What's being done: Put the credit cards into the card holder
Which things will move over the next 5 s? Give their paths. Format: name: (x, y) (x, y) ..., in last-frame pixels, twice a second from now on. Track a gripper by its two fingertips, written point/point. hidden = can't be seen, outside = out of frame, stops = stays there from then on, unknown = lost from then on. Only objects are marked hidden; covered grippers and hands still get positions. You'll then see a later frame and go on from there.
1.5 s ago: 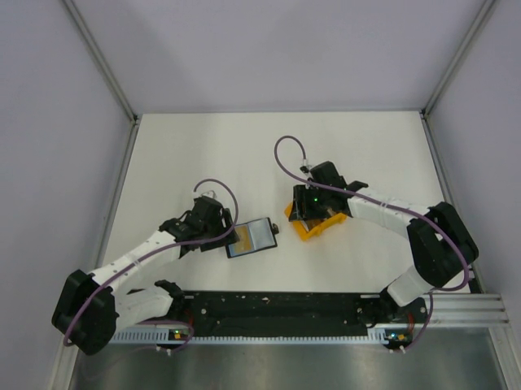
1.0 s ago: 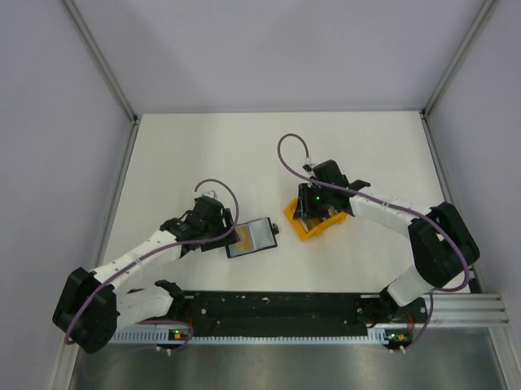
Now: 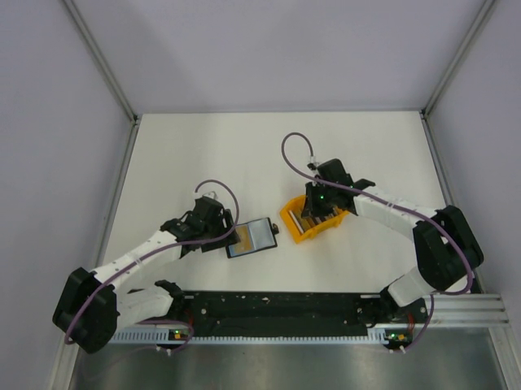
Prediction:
gold credit card: (308, 217) (308, 215) (309, 212) (309, 210) (316, 206) hidden (281, 210) (269, 222) (263, 230) (268, 232) (269, 232)
robot's left gripper: (220, 245)/(239, 240) (220, 246)/(239, 240) (220, 246)/(239, 241) (219, 244)/(238, 238) (216, 243)/(235, 237) (215, 244)/(235, 238) (212, 246)/(231, 239) (208, 246)/(227, 239) (209, 248)/(228, 241) (213, 250)/(232, 243) (214, 251)/(234, 243)
robot's right gripper: (302, 215)/(303, 215) (302, 221)/(304, 221) (303, 221)/(303, 221) (310, 206)/(310, 206) (316, 204)/(316, 204) (319, 198)/(319, 198) (292, 205)/(292, 205) (265, 222)/(265, 222) (260, 232)/(260, 232) (268, 232)/(268, 232) (272, 231)/(272, 231)

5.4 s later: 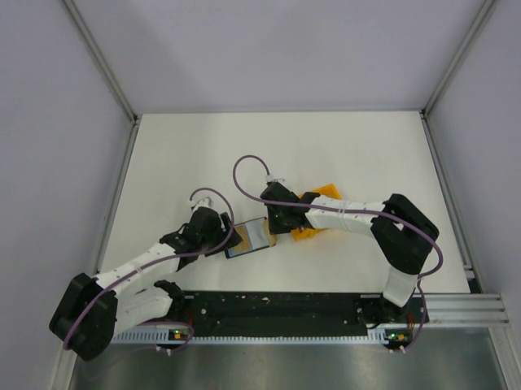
gold credit card: (269, 232) (269, 232) (269, 232) (269, 232) (267, 232) (266, 232) (266, 232) (267, 232) (267, 231) (260, 230) (250, 231)
robot's left gripper: (223, 246)/(241, 239) (224, 246)/(236, 240) (227, 245)/(232, 242) (229, 243)/(234, 241) (232, 242)/(239, 239) (229, 241)/(234, 239) (230, 240)/(232, 239) (229, 238)/(231, 237) (230, 239)/(230, 239) stops
robot's right gripper: (272, 232)/(272, 232) (272, 232)/(272, 232) (272, 232)/(272, 232) (272, 232)/(272, 232) (269, 232)/(269, 232) (268, 232)/(268, 232) (268, 232)/(268, 232) (268, 232)/(268, 232) (267, 232)/(267, 232) (262, 229)/(262, 229) (241, 227)/(241, 227)

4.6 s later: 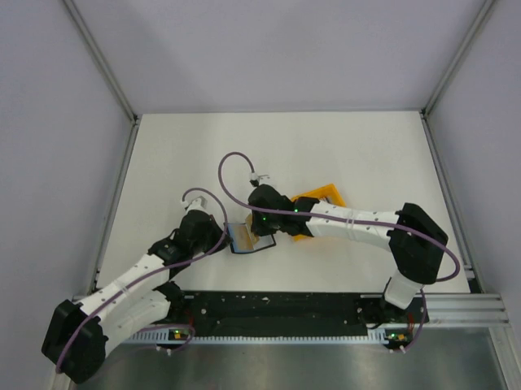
gold credit card: (252, 230) (249, 231) (246, 232) (243, 232) (242, 232) (241, 232) (241, 231) (238, 231) (234, 229) (237, 231) (240, 233)
robot's right gripper: (252, 229)/(252, 229) (240, 227)/(240, 227) (239, 230)/(239, 230) (238, 230)/(238, 230) (237, 230)/(237, 230) (241, 231)/(241, 231) (238, 229)/(238, 229) (235, 232)/(235, 232) (235, 229)/(235, 229) (236, 231)/(236, 231) (237, 232)/(237, 232)

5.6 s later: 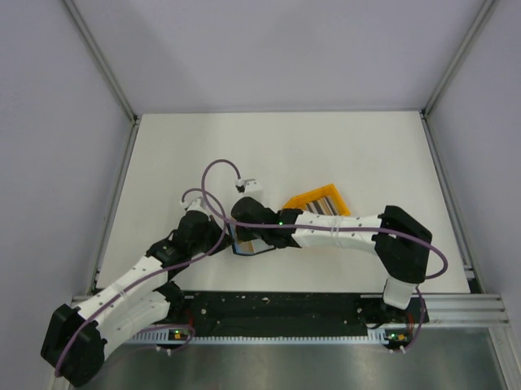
gold credit card: (240, 233) (239, 233) hidden hidden hidden (272, 232) (271, 233) (266, 235) (256, 232) (247, 229) (255, 233)
robot's left gripper: (233, 240)/(233, 240) (233, 240)/(233, 240) (233, 240)/(233, 240) (230, 241)/(230, 241) (227, 247)/(227, 247) stops
robot's right gripper: (236, 230)/(236, 230) (237, 230)/(237, 230) (241, 230)/(241, 230) (248, 228)/(248, 228) (258, 223)/(258, 223) (272, 232)/(272, 232) (270, 231)/(270, 231) (265, 234)/(265, 234) (247, 234)/(247, 234) (242, 231)/(242, 231) (253, 234)/(253, 234)

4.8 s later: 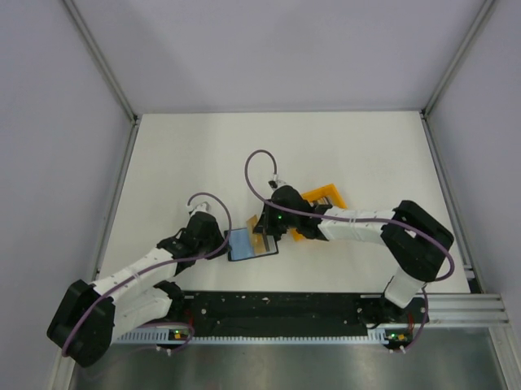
robot's right gripper: (253, 231)/(253, 231) (254, 237)/(254, 237) (253, 238)/(253, 238) (252, 240)/(252, 240) (251, 240)/(251, 240) (248, 242)/(248, 242) (248, 242)/(253, 243) (250, 240)/(260, 240) (244, 243)/(252, 243) (242, 242)/(250, 241) (240, 242)/(246, 241)

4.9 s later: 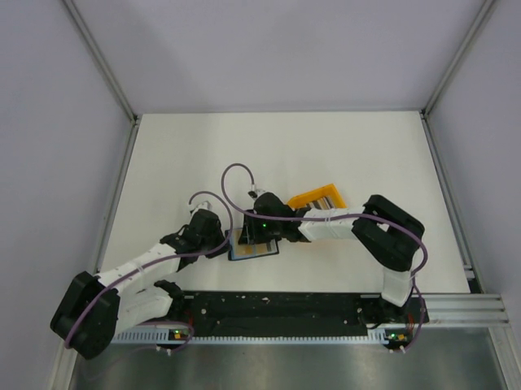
robot's left gripper: (230, 247)/(230, 247) (230, 247)/(230, 247) (230, 247)/(230, 247) (230, 247)/(230, 247) (219, 251)/(230, 246) stops
robot's right gripper: (239, 243)/(246, 242) (243, 239)/(251, 238) (242, 242)/(249, 241) (243, 242)/(250, 241) (266, 208)/(280, 207) (291, 211)/(306, 211) (287, 222)/(301, 221) (288, 221)/(298, 221) (289, 221)/(297, 220) (291, 220)/(296, 219) (292, 218)/(295, 218)

